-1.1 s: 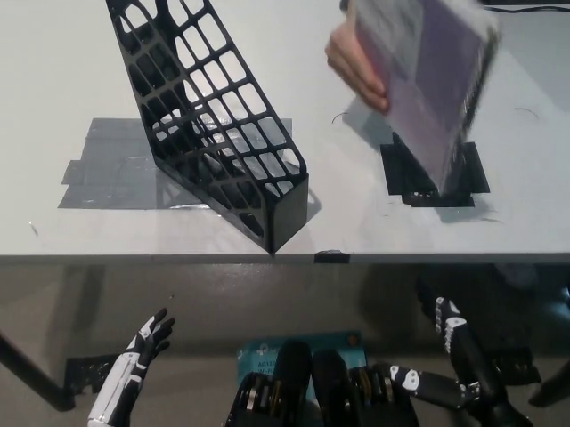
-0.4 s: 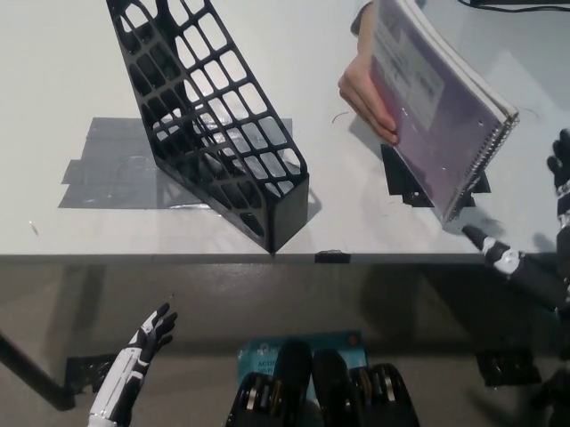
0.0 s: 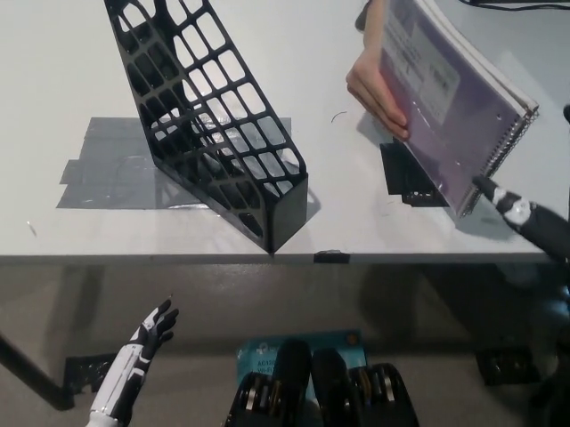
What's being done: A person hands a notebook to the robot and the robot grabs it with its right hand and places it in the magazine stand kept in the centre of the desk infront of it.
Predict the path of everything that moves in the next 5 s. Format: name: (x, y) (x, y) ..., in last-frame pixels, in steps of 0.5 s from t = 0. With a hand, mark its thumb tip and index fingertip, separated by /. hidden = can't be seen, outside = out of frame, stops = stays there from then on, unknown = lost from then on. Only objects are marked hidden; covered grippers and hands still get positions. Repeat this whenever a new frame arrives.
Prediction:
purple spiral notebook: (450, 96) (460, 88) (429, 86) (403, 96) (379, 111) (426, 54) (425, 4) (328, 7) (289, 18) (285, 10) (303, 3)
left robot hand: (169, 300)/(178, 310) (170, 300)/(178, 310) (169, 298)/(178, 309) (170, 292)/(179, 302) (171, 289)/(180, 299) (172, 287)/(180, 297) (171, 284)/(180, 294) (171, 283)/(180, 293) (172, 280)/(181, 290) (172, 280)/(181, 290) (175, 276)/(183, 286)
right robot hand: (473, 179)/(568, 106) (424, 120)/(525, 13) (394, 102)/(479, 4) (372, 117)/(436, 62) (373, 115)/(431, 71) (437, 53)/(490, 13) (494, 0)/(534, 0) (389, 0)/(427, 0) (311, 0)/(356, 0) (306, 0)/(353, 0) (323, 0)/(370, 0)
human hand: (419, 89)/(407, 124) (427, 82)/(416, 117) (390, 76)/(379, 109) (372, 82)/(370, 116) (334, 96)/(310, 133) outside outside outside outside outside outside

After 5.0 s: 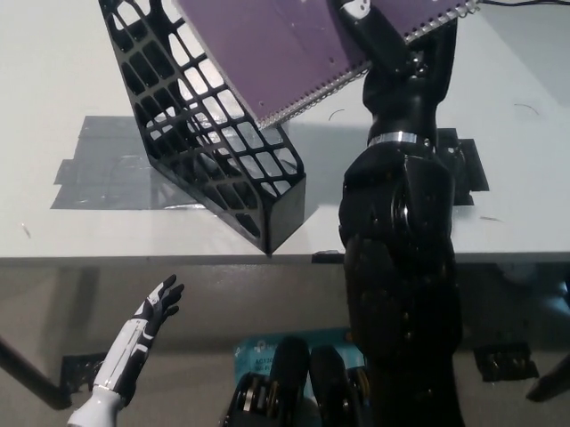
purple spiral notebook: (303, 3) (308, 4) (288, 15) (275, 33) (277, 45) (266, 49) (232, 43) (217, 63) (201, 119) stops
left robot hand: (175, 276)/(183, 286) (175, 275)/(183, 285) (175, 273)/(183, 283) (175, 270)/(183, 279) (174, 266)/(182, 276) (173, 260)/(182, 270) (174, 257)/(183, 266) (177, 253)/(185, 263) (177, 243)/(186, 253) (177, 240)/(186, 250) (178, 256)/(187, 266)
right robot hand: (323, 0)/(370, 0) (330, 0)/(375, 0) (303, 0)/(349, 0) (282, 7)/(328, 0) (281, 21)/(327, 1) (263, 24)/(313, 4) (221, 11)/(273, 0) (204, 17)/(254, 2) (191, 36)/(245, 4) (205, 18)/(295, 0) (315, 52)/(443, 0)

